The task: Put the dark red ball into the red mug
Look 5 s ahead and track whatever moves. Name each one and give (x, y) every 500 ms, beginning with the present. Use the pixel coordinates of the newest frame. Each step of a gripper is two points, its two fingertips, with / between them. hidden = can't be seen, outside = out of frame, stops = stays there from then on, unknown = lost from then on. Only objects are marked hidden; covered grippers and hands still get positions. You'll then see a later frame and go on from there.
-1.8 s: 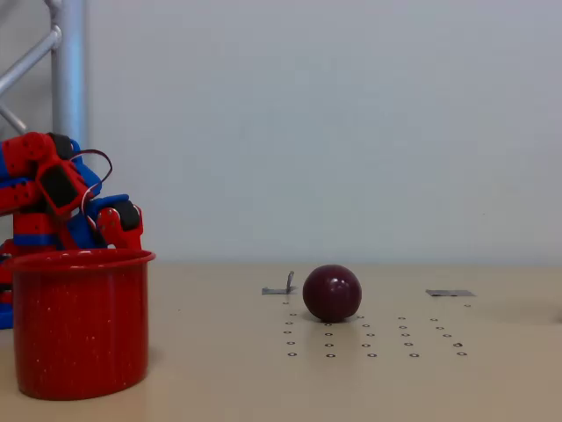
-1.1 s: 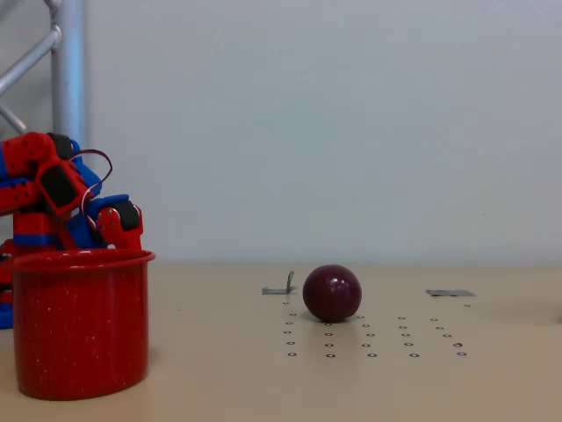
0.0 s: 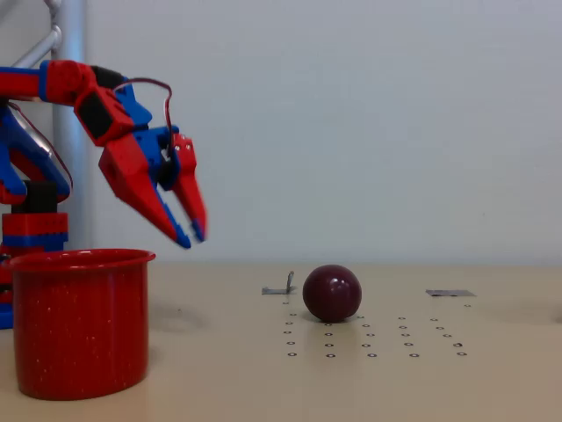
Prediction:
dark red ball: (332, 293) (332, 293) (332, 293) (332, 293) (332, 293) (332, 293) (332, 293) (327, 292) (327, 293) (344, 292) (346, 291)
gripper: (195, 250)/(203, 246) (215, 250)/(266, 234) (281, 232)/(302, 227) (330, 268)/(327, 268) (320, 271)/(307, 270) (330, 278)/(314, 279) (335, 285)/(318, 286) (337, 301)/(315, 299) (343, 304)/(321, 302) (349, 303)/(332, 302) (346, 305)/(326, 303)

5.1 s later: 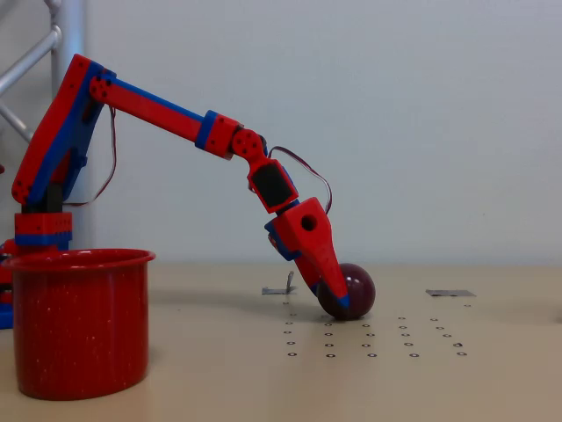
dark red ball: (346, 291) (346, 291) (341, 290) (343, 291) (340, 292) (342, 292) (326, 265) (308, 210) (253, 167) (188, 145) (132, 174)
gripper: (346, 305)/(326, 303) (353, 302)/(330, 301) (370, 291)/(345, 293) (370, 292)/(347, 294) (365, 297)/(343, 298) (354, 305)/(336, 303) (329, 303)/(322, 295) (305, 221)/(315, 215) (254, 164)/(285, 159) (163, 164)/(213, 157) (103, 189)/(166, 186)

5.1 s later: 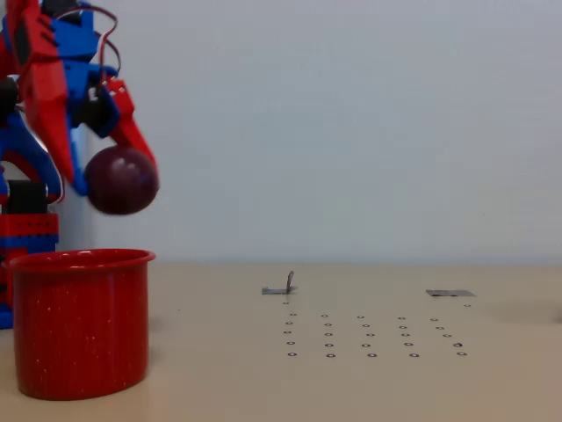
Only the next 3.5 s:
dark red ball: (121, 180) (90, 213) hidden hidden hidden hidden hidden hidden
red mug: (81, 323) (81, 323) (84, 319) (116, 317) stops
gripper: (90, 198)/(156, 196) (53, 229)/(131, 232) (47, 286)/(139, 289) (116, 221)/(174, 208) (150, 177)/(151, 176) (157, 259)/(157, 258) (147, 304)/(147, 304) (138, 312)/(138, 311)

